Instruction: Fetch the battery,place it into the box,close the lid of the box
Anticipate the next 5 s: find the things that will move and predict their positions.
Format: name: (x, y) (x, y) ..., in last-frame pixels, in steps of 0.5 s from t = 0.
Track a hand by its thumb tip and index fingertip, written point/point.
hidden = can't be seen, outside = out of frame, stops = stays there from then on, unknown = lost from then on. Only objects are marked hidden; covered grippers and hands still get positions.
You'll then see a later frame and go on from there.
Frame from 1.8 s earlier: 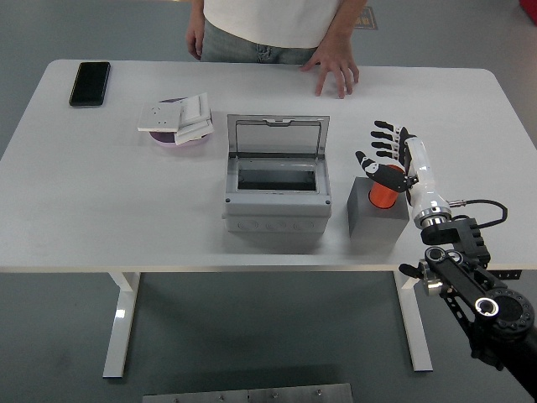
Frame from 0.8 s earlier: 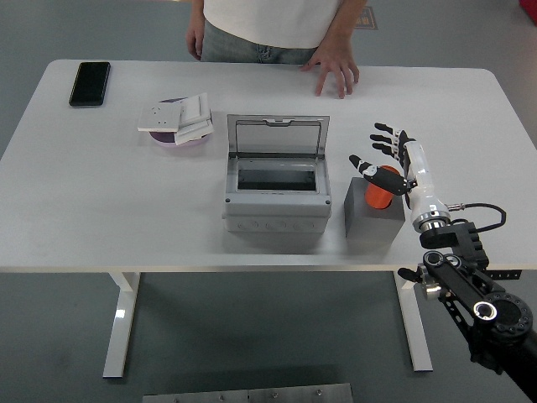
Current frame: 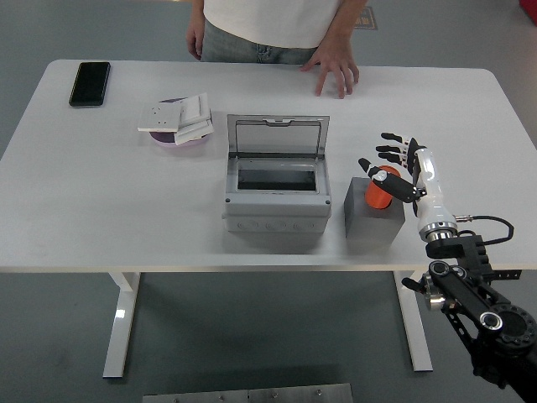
orange cylindrical battery: (383, 187) (383, 187) (383, 187) (383, 187) (385, 187) (386, 187) (385, 190) (384, 191) (386, 181) (389, 157) (381, 140)
black and white robot hand: (360, 160)/(383, 135) (353, 168)/(374, 144) (352, 172)/(372, 150) (358, 173)/(375, 151) (370, 170)/(376, 150) (373, 169)/(374, 157) (371, 170)/(369, 165) (369, 169)/(368, 164) (371, 158)/(369, 153) (369, 135)/(367, 129) (355, 122)/(351, 116)
human hand on the left: (200, 54)/(199, 60) (200, 54)/(199, 60) (200, 54)/(199, 60) (200, 54)/(199, 60) (200, 54)/(199, 60) (200, 54)/(199, 60) (200, 54)/(199, 60) (197, 47)/(197, 53) (197, 43)/(197, 49) (196, 35)/(196, 41) (193, 25)/(193, 30)
human hand on the right: (301, 70)/(318, 95) (301, 70)/(318, 95) (301, 70)/(318, 95) (301, 70)/(318, 95) (301, 70)/(318, 95) (301, 70)/(318, 95) (301, 70)/(318, 95) (314, 95)/(334, 117) (306, 95)/(324, 116) (275, 110)/(284, 126) (255, 135)/(258, 148)

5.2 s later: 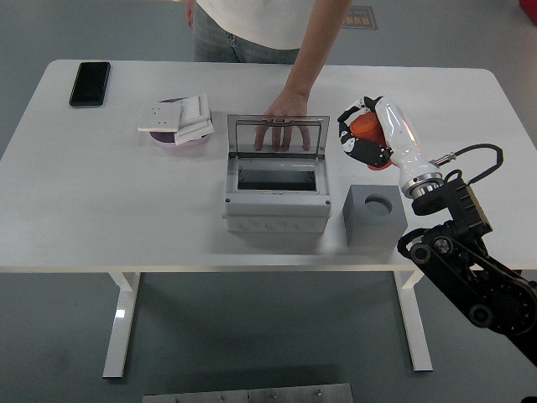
orange cylindrical battery: (372, 141) (341, 160) (308, 170) (292, 168) (295, 157) (291, 152) (282, 153) (276, 165) (273, 176) (274, 178) (277, 172)
black and white robot hand: (342, 125)/(339, 120) (313, 153)/(309, 147) (281, 166)/(278, 161) (265, 169)/(261, 163) (269, 157)/(265, 151) (265, 152)/(260, 146) (257, 153)/(252, 147) (251, 169)/(246, 160) (249, 184)/(242, 173) (250, 188)/(244, 176) (253, 182)/(248, 171)

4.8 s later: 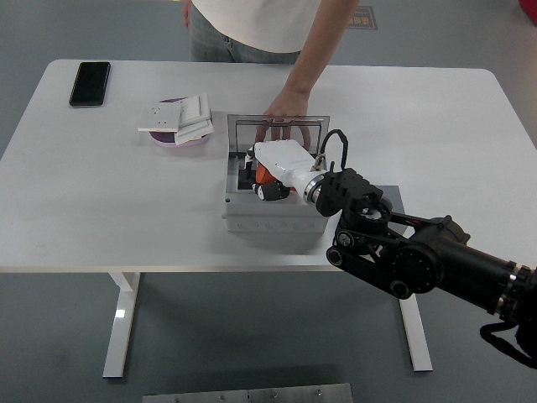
orange cylindrical battery: (276, 175) (279, 168) (276, 167) (276, 173) (280, 178) (281, 181) (280, 179) (277, 180) (281, 181) (291, 180) (293, 180)
black and white robot hand: (253, 186)/(248, 174) (253, 176)/(248, 166) (252, 177)/(243, 161) (252, 180)/(239, 157) (246, 182)/(238, 155) (252, 165)/(246, 132) (263, 130)/(259, 94) (260, 114)/(265, 79) (253, 96)/(268, 73) (249, 86)/(267, 82) (248, 106)/(265, 104)
human hand on the left: (186, 23)/(189, 29) (186, 23)/(189, 29) (186, 23)/(189, 29) (186, 23)/(189, 29) (186, 23)/(189, 29) (189, 22)/(191, 27) (195, 12)/(196, 16) (200, 16)/(199, 21) (223, 53)/(219, 62) (256, 112)/(250, 129) (259, 128)/(256, 148)
human hand on the right: (257, 134)/(258, 149) (257, 134)/(258, 149) (257, 134)/(258, 149) (257, 134)/(258, 149) (258, 134)/(259, 149) (328, 133)/(335, 147) (305, 158)/(294, 166) (329, 150)/(327, 156) (327, 134)/(333, 146) (287, 127)/(288, 148) (287, 128)/(288, 149)

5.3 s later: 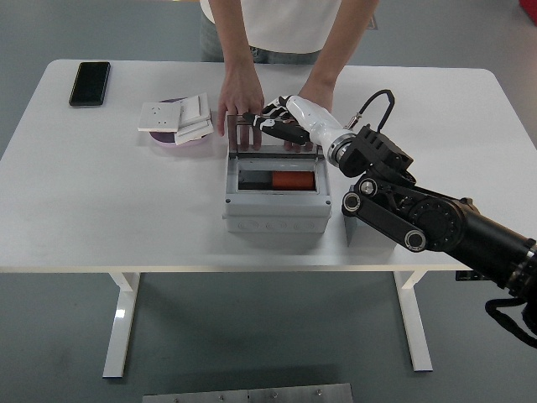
transparent hinged box lid: (278, 136) (278, 138) (277, 141) (277, 146) (277, 154) (278, 173) stops
black and white robot hand: (244, 116)/(263, 113) (247, 118)/(263, 115) (244, 121)/(263, 117) (243, 120)/(263, 119) (242, 134)/(261, 135) (242, 146)/(263, 144) (283, 105)/(304, 109) (378, 44)/(379, 58) (456, 46)/(426, 62) (464, 51)/(428, 65) (459, 55)/(424, 68)
human hand on the left: (260, 128)/(257, 149) (261, 127)/(258, 148) (261, 126)/(258, 148) (261, 123)/(258, 147) (261, 123)/(258, 147) (261, 122)/(258, 145) (249, 121)/(239, 134) (270, 87)/(268, 101) (355, 59)/(356, 69) (394, 77)/(389, 92) (389, 54)/(393, 62)
human hand on the right: (287, 128)/(288, 149) (287, 128)/(288, 149) (287, 128)/(288, 149) (286, 127)/(288, 149) (284, 124)/(288, 148) (284, 123)/(288, 147) (286, 116)/(291, 125) (329, 93)/(347, 103) (376, 42)/(387, 52) outside outside

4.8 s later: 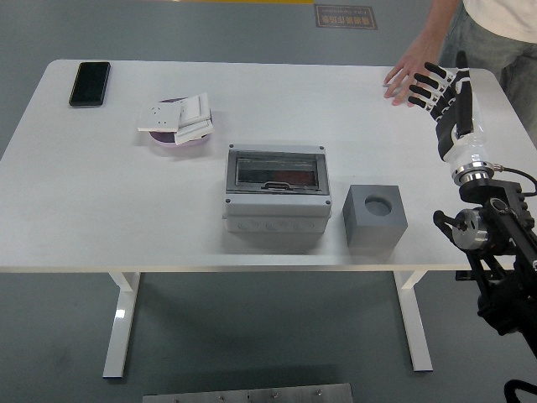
black and white robot hand: (461, 52)/(425, 65) (456, 60)/(422, 73) (456, 67)/(422, 80) (450, 66)/(417, 79) (450, 67)/(415, 79) (441, 68)/(415, 76) (412, 100)/(416, 76) (413, 106)/(427, 73) (424, 98)/(435, 71) (433, 87)/(432, 71) (435, 86)/(429, 73)
human hand on the left: (385, 82)/(386, 96) (394, 12)/(403, 11) outside outside (204, 38)/(197, 51) (208, 56)/(202, 79) (208, 59)/(205, 82) stops
human hand on the right: outside (431, 10)/(436, 4) (399, 34)/(404, 39) (334, 64)/(345, 76) (291, 81)/(316, 99) stops

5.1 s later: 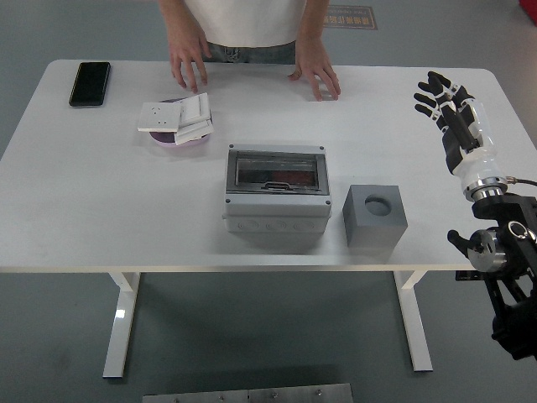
black and white robot hand: (435, 86)/(429, 73) (440, 85)/(432, 72) (441, 82)/(432, 69) (443, 81)/(436, 68) (436, 84)/(428, 73) (430, 86)/(421, 75) (427, 86)/(418, 74) (421, 85)/(412, 75) (420, 87)/(410, 77) (418, 90)/(412, 75) (407, 106)/(416, 76)
human hand on the left: (210, 57)/(206, 83) (211, 56)/(206, 83) (210, 57)/(206, 82) (208, 58)/(206, 82) (210, 60)/(206, 83) (216, 68)/(205, 85) (223, 73)/(205, 87) (227, 72)/(205, 87) (222, 72)/(208, 87) (215, 61)/(212, 71) (222, 71)/(220, 78)

